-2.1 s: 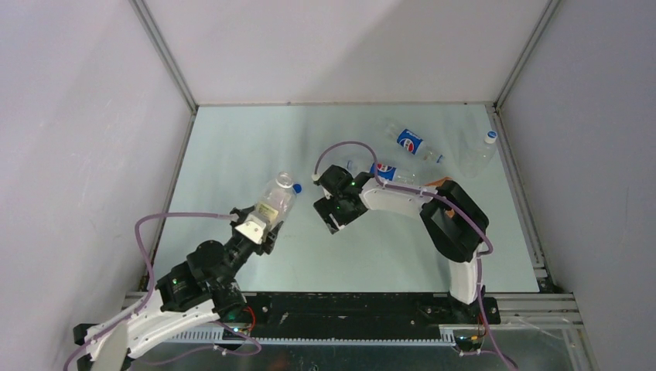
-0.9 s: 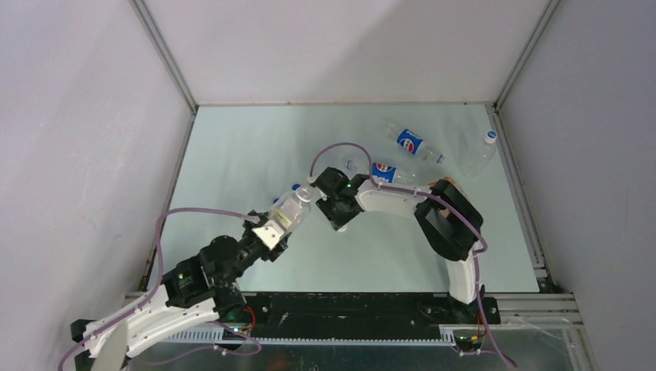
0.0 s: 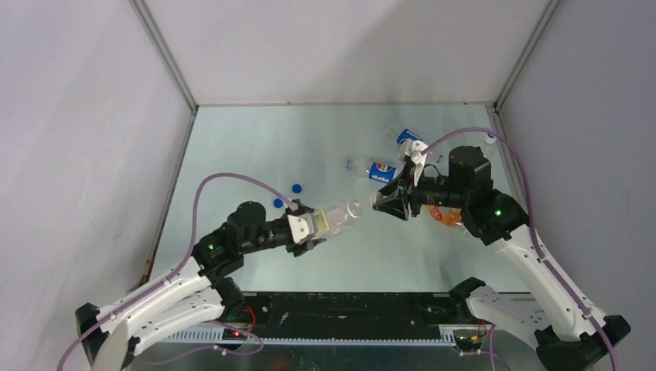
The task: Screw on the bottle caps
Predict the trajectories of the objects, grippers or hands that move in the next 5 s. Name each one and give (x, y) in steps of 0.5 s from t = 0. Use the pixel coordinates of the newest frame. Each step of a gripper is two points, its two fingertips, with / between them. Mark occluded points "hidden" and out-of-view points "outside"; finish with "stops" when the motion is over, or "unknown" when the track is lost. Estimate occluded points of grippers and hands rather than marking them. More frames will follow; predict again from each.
large clear plastic bottle: (330, 220) (336, 222) (336, 226) (333, 236) (332, 239) (334, 232) (336, 235) (337, 232) (337, 223) (337, 216) (336, 223)
large white cap: (375, 203) (370, 210) (367, 214) (365, 223) (365, 223) (365, 214) (367, 213) (365, 210) (362, 205) (359, 200) (359, 207)
robot's left gripper: (319, 213)/(326, 237) (325, 214)/(330, 239) (326, 217)/(330, 242) (327, 227)/(328, 251) (329, 229)/(331, 253) (330, 221)/(334, 244) (333, 221)/(337, 244) (337, 228)/(339, 251) (331, 215)/(338, 237) (330, 205)/(340, 227) (329, 221)/(333, 244)
robot's right gripper: (374, 204)/(378, 193) (370, 215)/(371, 202) (366, 219)/(366, 206) (365, 230)/(363, 217) (365, 229)/(364, 216) (362, 219)/(364, 207) (362, 215)/(364, 203) (365, 222)/(365, 209) (357, 206)/(363, 198) (356, 201)/(373, 193) (376, 220)/(383, 193)

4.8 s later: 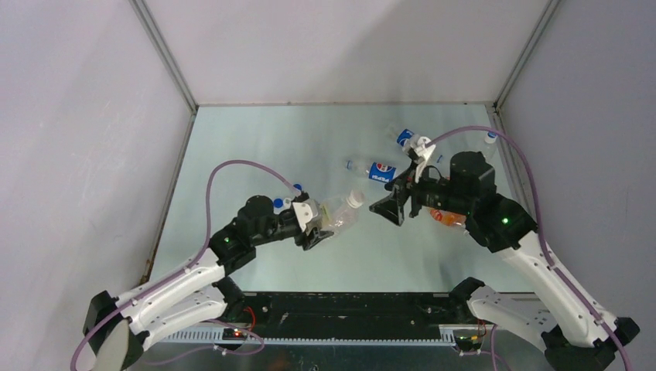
large clear plastic bottle: (335, 214) (336, 239) (336, 241) (339, 231) (338, 225) (335, 230) (336, 238) (336, 238) (338, 228) (340, 215) (339, 213)
large white cap: (356, 198) (365, 222) (367, 225) (365, 218) (362, 212) (362, 214) (366, 222) (366, 222) (365, 216) (364, 203) (363, 201)
robot's left gripper: (325, 210)/(333, 231) (334, 227)/(335, 251) (336, 230)/(335, 253) (334, 224)/(336, 247) (328, 210)/(336, 232) (330, 222)/(332, 245) (335, 228)/(333, 251) (335, 228)/(333, 251) (329, 218)/(333, 242) (329, 207)/(336, 230) (330, 206)/(338, 229)
robot's right gripper: (370, 206)/(384, 187) (376, 230)/(376, 204) (367, 235)/(365, 216) (362, 225)/(364, 211) (361, 209)/(370, 198) (378, 224)/(381, 202) (371, 233)/(369, 213) (368, 231)/(367, 215) (360, 221)/(365, 210) (364, 206)/(376, 194) (363, 199)/(376, 191)

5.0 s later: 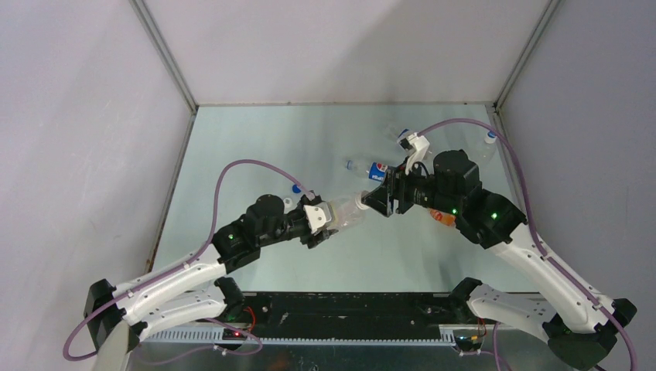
large clear plastic bottle: (339, 213) (338, 214) (338, 214) (337, 215) (337, 216) (334, 219) (331, 235) (329, 240) (337, 221) (329, 198) (320, 175)
large white cap: (363, 201) (362, 202) (362, 202) (361, 204) (361, 204) (359, 206) (361, 213) (361, 217) (359, 213) (342, 182) (325, 149)
robot's left gripper: (330, 206)/(338, 229) (330, 206)/(338, 229) (330, 207)/(338, 229) (328, 208)/(337, 231) (328, 208)/(337, 231) (327, 211)/(334, 234) (329, 223)/(331, 245) (330, 229)/(330, 250) (324, 213)/(332, 236) (326, 198)/(339, 218) (311, 173)/(330, 186)
robot's right gripper: (363, 198)/(375, 190) (359, 197)/(370, 191) (359, 198)/(368, 193) (357, 200)/(367, 194) (357, 200)/(366, 195) (356, 204)/(364, 198) (359, 217)/(364, 207) (361, 223)/(364, 211) (354, 213)/(362, 206) (358, 195)/(370, 192) (366, 190)/(388, 174)

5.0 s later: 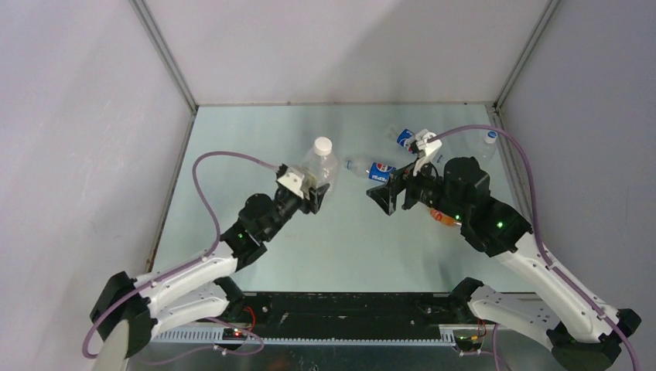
large clear plastic bottle: (319, 172) (296, 130) (293, 117) (302, 130) (325, 159) (343, 186) (351, 203) (351, 201) (349, 193) (347, 185) (346, 180)
large white cap: (323, 146) (289, 109) (285, 94) (295, 106) (322, 131) (344, 157) (352, 173) (350, 171) (344, 166) (338, 161) (333, 159)
robot's left gripper: (309, 170)/(328, 183) (285, 138)/(304, 141) (286, 121)/(305, 122) (287, 134)/(306, 135) (319, 151)/(336, 162) (343, 185)/(350, 206) (350, 196)/(352, 220) (345, 187)/(351, 216) (310, 154)/(332, 168) (322, 156)/(343, 162) (331, 160)/(344, 164)
robot's right gripper: (368, 190)/(390, 174) (385, 201)/(406, 184) (397, 202)/(420, 186) (395, 206)/(418, 189) (363, 204)/(381, 181) (356, 212)/(365, 179) (353, 227)/(353, 194) (351, 220)/(353, 196) (348, 208)/(359, 185) (343, 203)/(357, 182) (343, 203)/(357, 182)

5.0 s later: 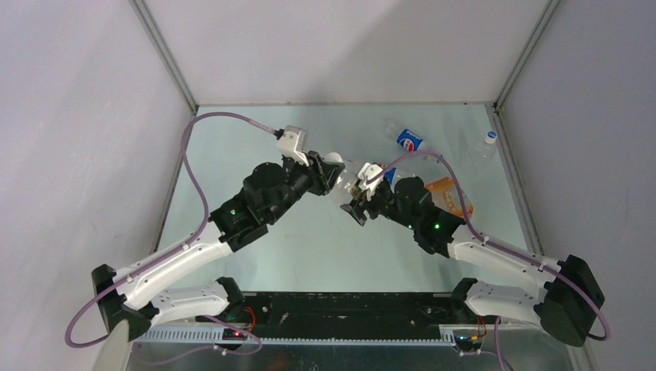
large clear plastic bottle: (346, 180) (345, 176) (299, 147) (283, 135) stops
large white cap: (333, 159) (331, 151) hidden hidden hidden hidden (276, 110) stops
robot's left gripper: (332, 161)/(343, 164) (329, 152)/(341, 155) (289, 124)/(301, 124) (273, 108)/(284, 107) (268, 110)/(289, 108) (247, 112)/(278, 107) (232, 164)/(265, 165) (237, 196)/(267, 197) (244, 203)/(274, 202) (248, 203)/(277, 200) (257, 200)/(285, 197)
robot's right gripper: (343, 203)/(357, 182) (343, 203)/(362, 179) (376, 202)/(401, 181) (390, 205)/(417, 186) (391, 205)/(418, 186) (395, 207)/(422, 189) (394, 218)/(421, 206) (384, 226)/(408, 218) (374, 182)/(399, 169) (380, 181)/(401, 165) (372, 208)/(389, 197)

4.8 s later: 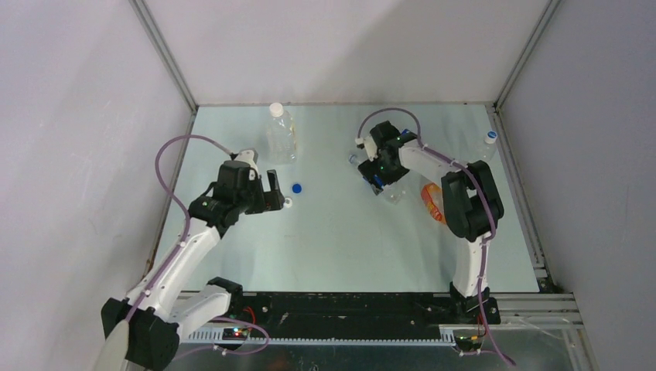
Pepsi bottle: (377, 178) (373, 196) (368, 213) (365, 224) stops
small white cap: (288, 202) (288, 202) (288, 202) (288, 202) (288, 202) (288, 202) (287, 204) (289, 201) hidden (326, 207) (324, 213)
robot's left gripper: (254, 202)/(283, 199) (266, 199)/(294, 197) (271, 200)/(292, 196) (280, 205)/(292, 202) (284, 204)/(294, 201) (283, 202)/(293, 199) (284, 201)/(290, 199) (288, 199)/(294, 198) (294, 190)/(300, 190) (322, 201)/(329, 203) (318, 207)/(337, 213)
robot's right gripper: (377, 193)/(394, 180) (367, 243)/(385, 231) (359, 246)/(383, 230) (359, 240)/(384, 224) (362, 240)/(386, 224) (363, 241)/(388, 226) (363, 242)/(389, 226) (360, 237)/(386, 225) (358, 230)/(385, 220) (371, 222)/(399, 212) (387, 229)/(417, 221)

